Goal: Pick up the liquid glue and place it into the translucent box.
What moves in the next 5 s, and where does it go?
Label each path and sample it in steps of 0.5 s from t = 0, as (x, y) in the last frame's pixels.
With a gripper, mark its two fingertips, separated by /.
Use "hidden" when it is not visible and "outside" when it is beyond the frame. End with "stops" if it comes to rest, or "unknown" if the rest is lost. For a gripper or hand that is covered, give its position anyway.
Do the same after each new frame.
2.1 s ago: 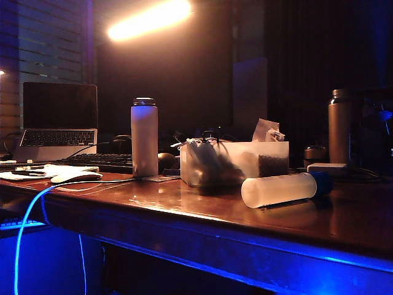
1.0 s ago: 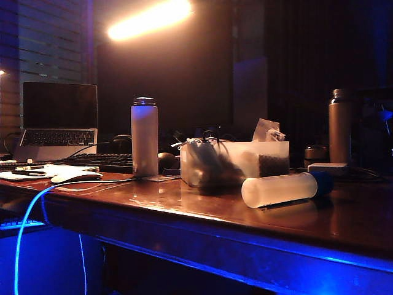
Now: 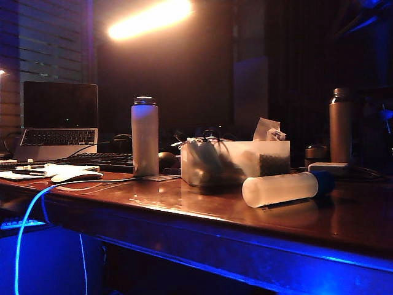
liquid glue bottle with blue cap: (287, 189) (287, 189) (287, 189) (287, 189) (287, 188) (287, 186) (284, 173) (265, 146) (242, 142) (232, 140) (232, 140)
black robot gripper: (336, 37)/(332, 34) (301, 75)/(297, 73) (318, 123)/(312, 118) (309, 157)/(296, 152) (305, 186)/(289, 178) (298, 188)/(290, 181) (293, 175)/(287, 170) (278, 141)/(273, 135) (263, 116)/(254, 105) outside outside

